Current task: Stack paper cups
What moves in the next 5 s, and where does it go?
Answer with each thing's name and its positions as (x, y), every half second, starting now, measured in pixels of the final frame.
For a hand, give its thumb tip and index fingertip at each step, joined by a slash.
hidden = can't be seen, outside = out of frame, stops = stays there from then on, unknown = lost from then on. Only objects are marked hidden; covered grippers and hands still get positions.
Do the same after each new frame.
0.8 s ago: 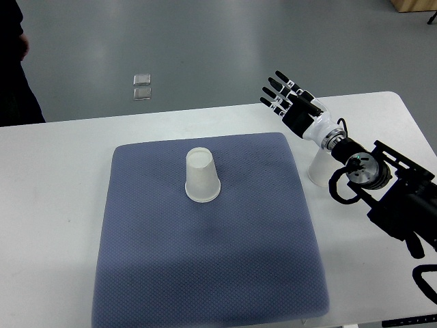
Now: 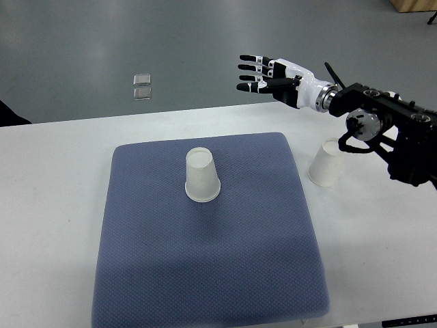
white paper cup: (326, 163) (326, 163) (326, 163) (326, 163) (326, 163) (326, 163) (326, 163) (326, 163) (324, 157) (313, 84) (262, 61)
five-fingered robot hand: (238, 87)/(240, 57) (269, 98)/(243, 70) (299, 90)/(253, 63) (333, 130)/(293, 105) (338, 152)/(304, 127) (341, 162)/(309, 136) (344, 167)/(315, 141) (342, 166)/(318, 145) (339, 157)/(318, 141) (331, 82)/(305, 65) (283, 58)/(252, 40)

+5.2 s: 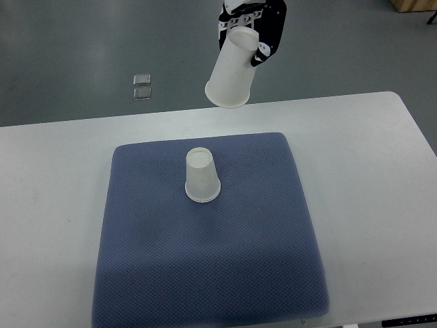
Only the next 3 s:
white paper cup: (232, 68) (195, 129) (194, 138) (199, 152) (202, 171) stops
five-fingered robot hand: (253, 65)/(221, 48) (210, 122)/(178, 109) (208, 133)/(178, 120) (211, 141)/(179, 126) (214, 141)/(180, 124) (208, 71)/(189, 38) (202, 42)/(207, 14)

